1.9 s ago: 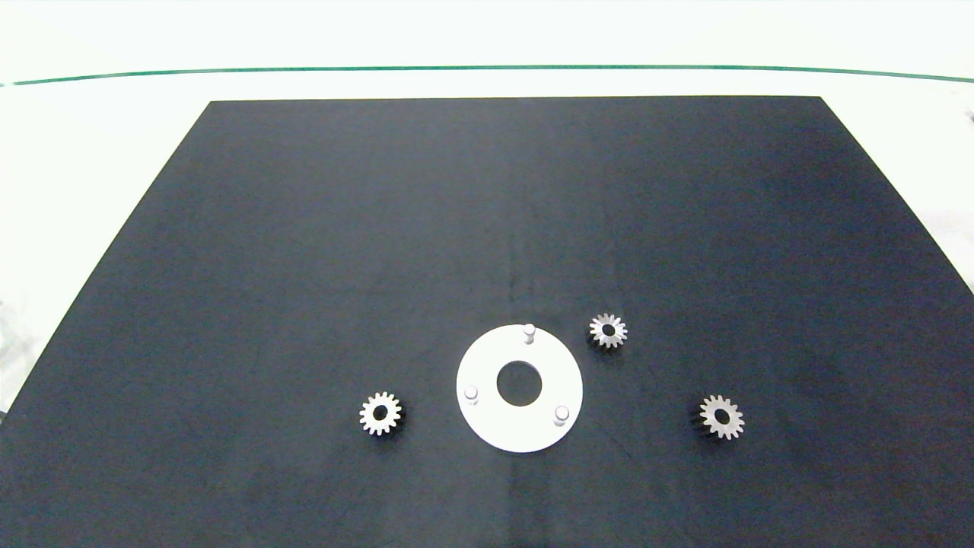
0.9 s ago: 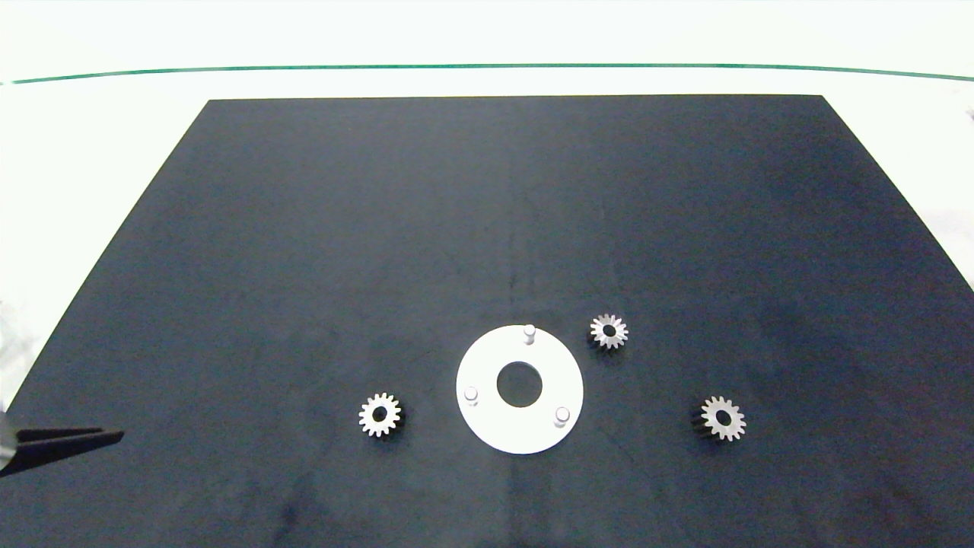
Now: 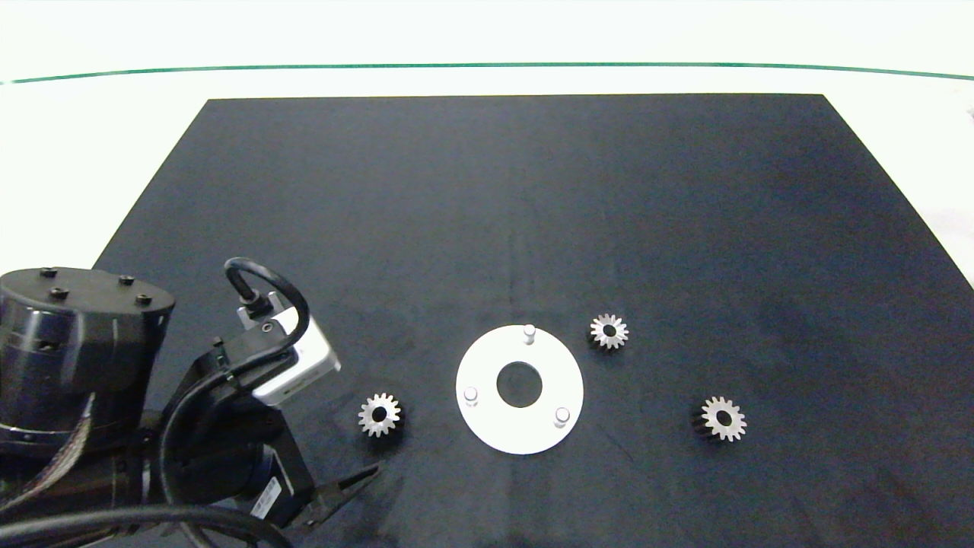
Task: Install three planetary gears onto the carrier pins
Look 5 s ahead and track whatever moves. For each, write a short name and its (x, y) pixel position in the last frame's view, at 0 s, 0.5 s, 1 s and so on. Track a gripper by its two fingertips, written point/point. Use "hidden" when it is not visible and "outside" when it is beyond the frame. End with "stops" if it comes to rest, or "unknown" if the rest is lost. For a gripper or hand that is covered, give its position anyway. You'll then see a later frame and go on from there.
robot's left gripper: (314, 372)/(368, 464) (342, 377)/(392, 465) (352, 385)/(399, 470) (362, 377)/(410, 458) (365, 381)/(411, 460) (370, 377)/(409, 441) (369, 385)/(402, 438) (370, 396)/(395, 437) (373, 403)/(391, 432) (375, 412)/(386, 429) (371, 411)/(380, 427)

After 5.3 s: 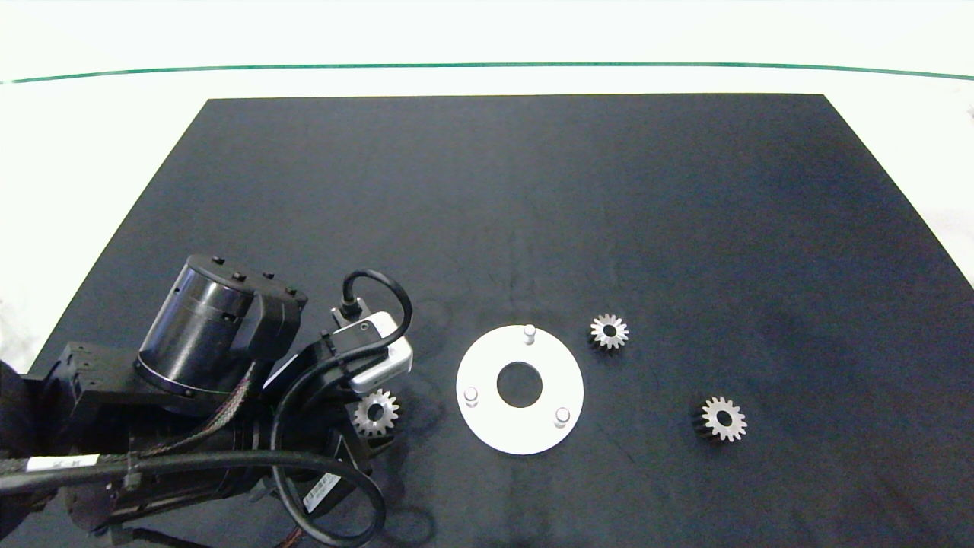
small silver gear: (376, 413) (417, 405) (460, 408) (474, 401) (466, 391) (469, 400) (475, 402) (478, 400) (475, 402) (482, 396) (482, 396)
robot's left gripper: (370, 406)/(379, 423) (411, 390)/(420, 408) (450, 394)/(459, 412) (468, 386)/(477, 404) (457, 372)/(465, 389) (457, 385)/(465, 402) (461, 387)/(469, 405) (465, 384)/(473, 402) (461, 393)/(469, 411) (467, 382)/(475, 400) (467, 385)/(475, 403)

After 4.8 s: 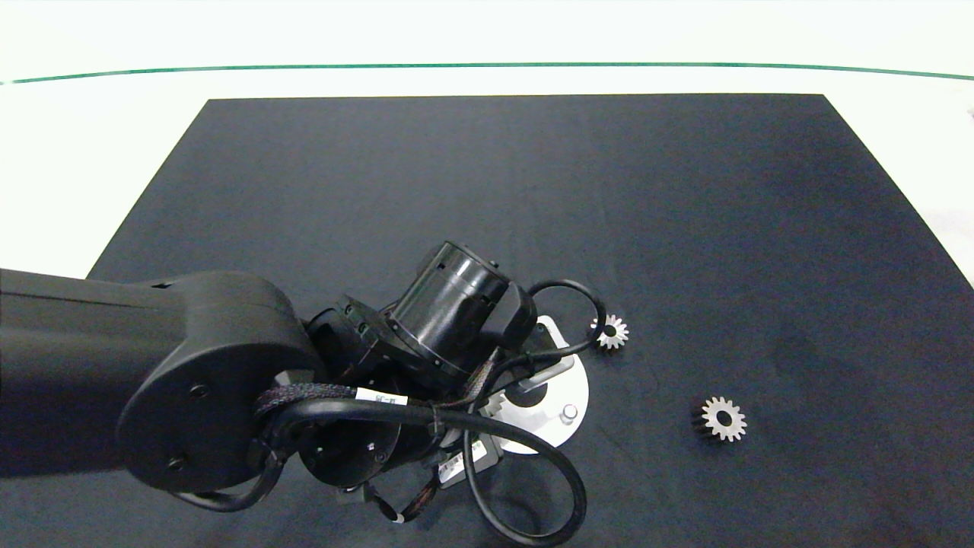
robot's left gripper: (469, 386)/(476, 404) (464, 382)/(471, 400) (461, 384)/(469, 402) (459, 379)/(467, 397) (440, 347)/(479, 439) (423, 345)/(467, 439) (352, 289)/(429, 374) (119, 227)/(238, 282) outside/(129, 246) outside/(100, 250) outside/(91, 270)
robot's right gripper: outside outside outside outside outside outside outside (916, 509)/outside (837, 471)/(902, 408) (778, 443)/(830, 378) (721, 448)/(763, 377)

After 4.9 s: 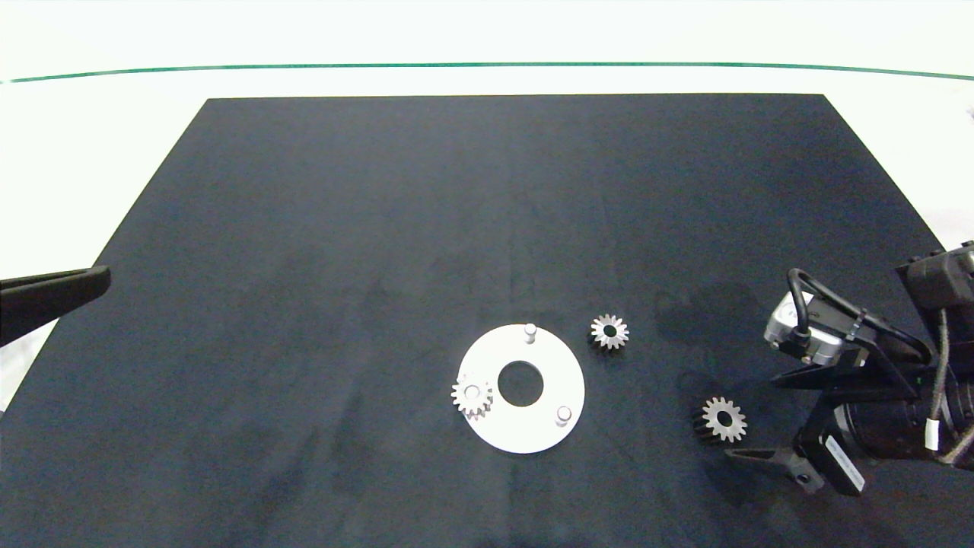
small silver gear: (721, 419) (721, 419) (721, 419) (721, 419) (721, 419) (721, 419) (721, 417) (726, 421) (736, 405) (685, 396) (622, 400)
robot's left gripper: outside/(95, 267) outside/(82, 278) outside/(82, 301) outside/(81, 303) outside/(78, 305) outside/(82, 318) outside/(87, 336) outside/(93, 347) outside/(102, 364) outside/(96, 378) outside/(69, 383)
robot's right gripper: (732, 447)/(776, 378) (707, 439)/(750, 368) (697, 445)/(736, 377) (702, 442)/(734, 384) (700, 436)/(727, 389) (706, 433)/(726, 398) (707, 427)/(721, 403) (712, 429)/(722, 413) (731, 414)/(741, 397) (676, 407)/(687, 388) (615, 415)/(625, 395)

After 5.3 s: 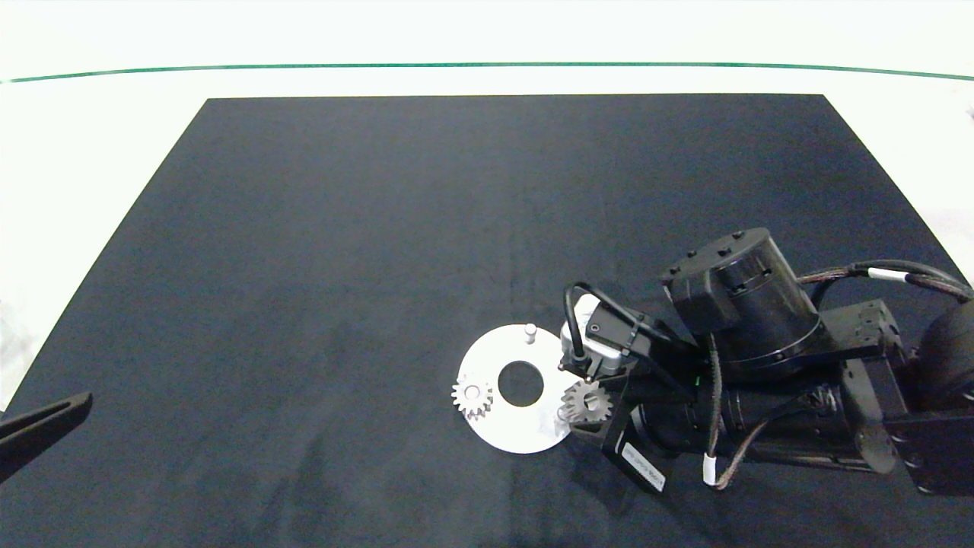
small silver gear: (584, 405) (570, 406) (567, 413) (566, 417) (562, 416) stops
robot's left gripper: outside/(74, 392) outside/(78, 398) outside/(83, 413) outside/(78, 428) outside/(79, 434) outside/(78, 436) outside/(72, 442) outside/(67, 453) outside/(59, 453) stops
robot's right gripper: (579, 413)/(589, 393) (563, 413)/(572, 393) (558, 423)/(567, 403) (561, 426)/(570, 406) (554, 418)/(564, 398) (537, 457)/(578, 369) (562, 406)/(608, 328) (601, 369)/(651, 303) (602, 361)/(653, 302) (592, 352)/(643, 297) (588, 344)/(634, 298)

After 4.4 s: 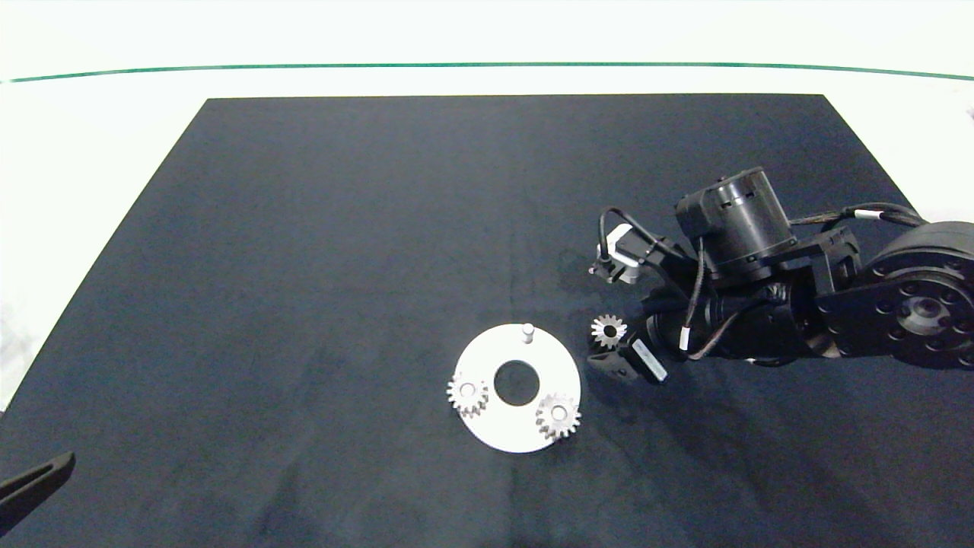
small silver gear: (609, 332) (609, 332) (609, 332) (609, 332) (608, 330) (606, 327) (604, 326) (593, 318) (577, 311) (559, 324) (543, 323)
robot's left gripper: outside/(55, 454) outside/(52, 455) outside/(53, 456) outside/(56, 461) outside/(63, 475) outside/(62, 483) outside/(64, 486) outside/(66, 496) outside/(61, 504) outside/(61, 507) outside/(64, 511)
robot's right gripper: (593, 354)/(644, 298) (589, 344)/(635, 296) (590, 343)/(629, 305) (594, 340)/(626, 309) (597, 343)/(620, 321) (596, 335)/(611, 321) (599, 334)/(609, 324) (586, 322)/(596, 311) (572, 314)/(583, 302) (552, 331)/(562, 319) (537, 327)/(547, 315)

